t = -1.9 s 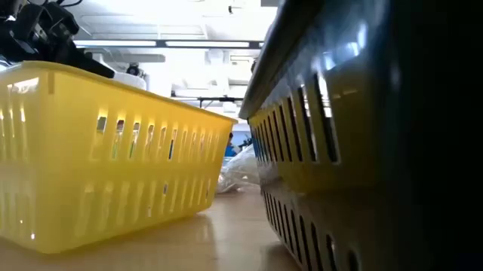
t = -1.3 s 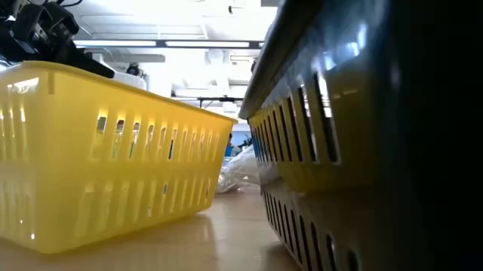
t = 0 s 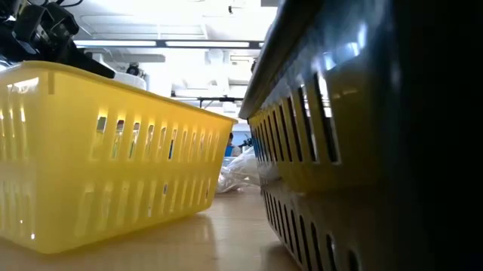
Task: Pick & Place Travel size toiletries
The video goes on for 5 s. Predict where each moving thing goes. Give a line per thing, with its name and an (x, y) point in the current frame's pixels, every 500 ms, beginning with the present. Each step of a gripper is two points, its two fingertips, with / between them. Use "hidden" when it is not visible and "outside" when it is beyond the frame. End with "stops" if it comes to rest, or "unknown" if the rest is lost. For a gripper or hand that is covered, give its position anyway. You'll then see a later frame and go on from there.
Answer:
robot's right gripper: (380, 67)/(380, 67) (373, 73)/(373, 73) (374, 60)/(374, 60) (376, 59)/(376, 59) (364, 45)/(364, 46) (374, 100)/(374, 100) (368, 145)/(365, 143) (380, 164)/(366, 163) (395, 190)/(376, 188) (399, 209)/(382, 206) (397, 204)/(384, 202)

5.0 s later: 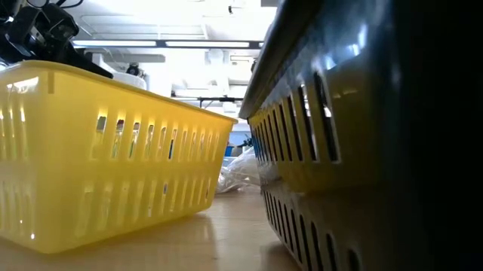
green tube: hidden hidden hidden hidden (254, 50) (213, 83) hidden hidden hidden hidden hidden
robot's right gripper: (397, 204)/(384, 202) (376, 167)/(367, 168) (349, 92)/(340, 99) (310, 71)/(306, 78) (255, 77)/(254, 84) (211, 99)/(212, 104) (200, 152)/(202, 155) (202, 161)/(204, 162) (200, 160)/(202, 162) (200, 125)/(202, 128) (216, 31)/(216, 31)

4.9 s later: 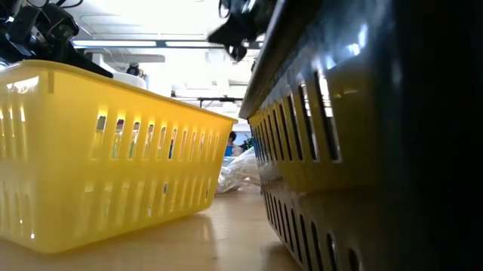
robot's left gripper: (113, 77)/(113, 77) (113, 77)/(113, 77) (113, 77)/(113, 77) (113, 77)/(113, 77) (113, 77)/(113, 77) (114, 77)/(114, 77) (122, 64)/(122, 64) (138, 62)/(137, 58) (165, 50)/(165, 41) (202, 53)/(205, 47) (218, 72)/(223, 64)
robot's right gripper: (212, 48)/(211, 49) outside outside outside outside (377, 6)/(377, 6) (378, 28)/(378, 29) (367, 41)/(367, 41) (361, 53)/(361, 53) stops

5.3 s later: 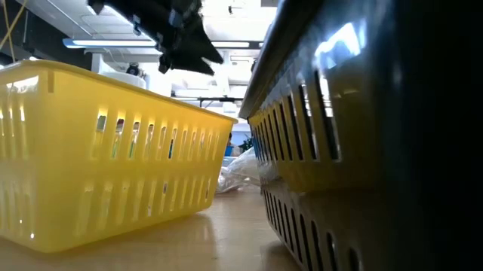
toothbrush in clear wrapper: (232, 164) (232, 164) (232, 164) (232, 164) (232, 164) (233, 164) (228, 150) (201, 95) (173, 41) (105, 43) (59, 70)
robot's left gripper: (217, 76)/(224, 67) (242, 117)/(249, 111) (243, 160)/(250, 157) (244, 169)/(251, 167) (247, 172)/(253, 171) (250, 172)/(250, 172) (251, 159)/(251, 159) (242, 80)/(242, 79) (180, 9)/(180, 8) (90, 45)/(90, 45) (37, 67)/(36, 67)
robot's right gripper: (369, 46)/(369, 46) (366, 48)/(366, 48) (372, 49)/(372, 49) (372, 50)/(372, 50) (372, 50)/(372, 50) (372, 51)/(371, 51) (372, 51)/(371, 51) (376, 46)/(375, 46) (383, 42)/(382, 42) stops

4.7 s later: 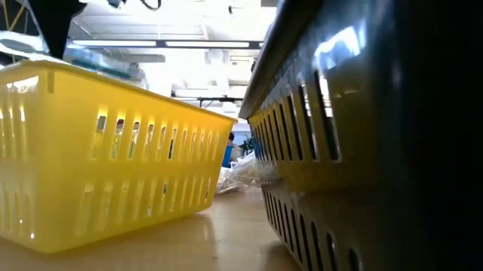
toothbrush in clear wrapper: (66, 59) (54, 78) (78, 94) hidden hidden hidden hidden hidden hidden hidden hidden
robot's left gripper: (57, 56)/(57, 56) (28, 76)/(28, 76) (36, 99)/(36, 99) (40, 112)/(40, 113) (54, 129)/(54, 129) (55, 131)/(55, 132) (58, 112)/(58, 112) (53, 89)/(51, 88) (159, 18)/(159, 18) (191, 33)/(191, 33) (153, 56)/(153, 56)

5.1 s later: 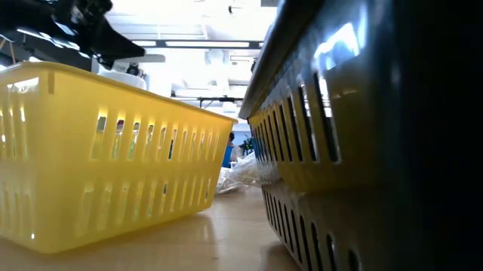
clear bag of whitish toiletries: (254, 170) (254, 170) (254, 170) (254, 170) (254, 172) (253, 172) (254, 173) (252, 163) (250, 154) (246, 90) (220, 20)
robot's left gripper: (147, 53)/(147, 53) (127, 53)/(127, 53) stops
robot's right gripper: (376, 51)/(376, 51) (347, 77)/(347, 77) (321, 93)/(319, 97) (287, 137)/(279, 144) (280, 162)/(269, 170) (276, 165)/(268, 170) (284, 163)/(272, 171) (283, 186)/(272, 189) (268, 188)/(265, 189) (267, 101)/(267, 101) (231, 36)/(230, 36)

